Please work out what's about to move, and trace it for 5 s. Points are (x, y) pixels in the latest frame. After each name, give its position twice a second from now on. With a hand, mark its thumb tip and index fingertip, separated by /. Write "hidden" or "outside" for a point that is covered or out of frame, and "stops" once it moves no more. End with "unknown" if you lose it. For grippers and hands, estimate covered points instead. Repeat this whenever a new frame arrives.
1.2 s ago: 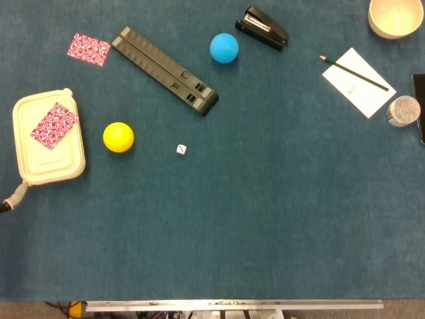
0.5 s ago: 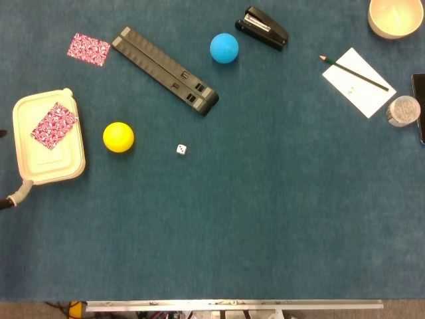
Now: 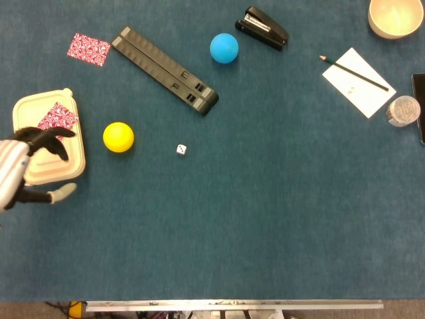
small white die: (181, 150) (181, 150) (181, 150) (181, 150) (181, 150) (181, 150) (181, 150) (181, 151) (178, 151) (174, 153) (172, 155)
robot hand: (76, 185)/(75, 134) (118, 199)/(130, 152) (138, 212)/(144, 168) (155, 206)/(158, 159) (176, 196)/(176, 150) (191, 189)/(190, 145) (191, 188)/(189, 146) (191, 189)/(187, 151) (184, 189)/(180, 152) (176, 192)/(171, 154) (174, 189)/(169, 151)

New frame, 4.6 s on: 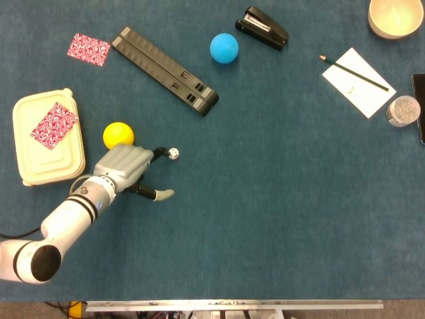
small white die: (173, 154) (172, 156) (172, 156) (172, 156) (167, 158) (162, 160) (160, 163) stops
robot hand: (174, 192)/(169, 155) (174, 189)/(169, 150) (186, 190)/(182, 151) (185, 191)/(180, 153) (178, 193)/(173, 156) (168, 196)/(163, 158) (164, 197)/(159, 159) (168, 192)/(162, 152) (150, 165)/(142, 113) (89, 160)/(68, 107) (33, 161)/(0, 110)

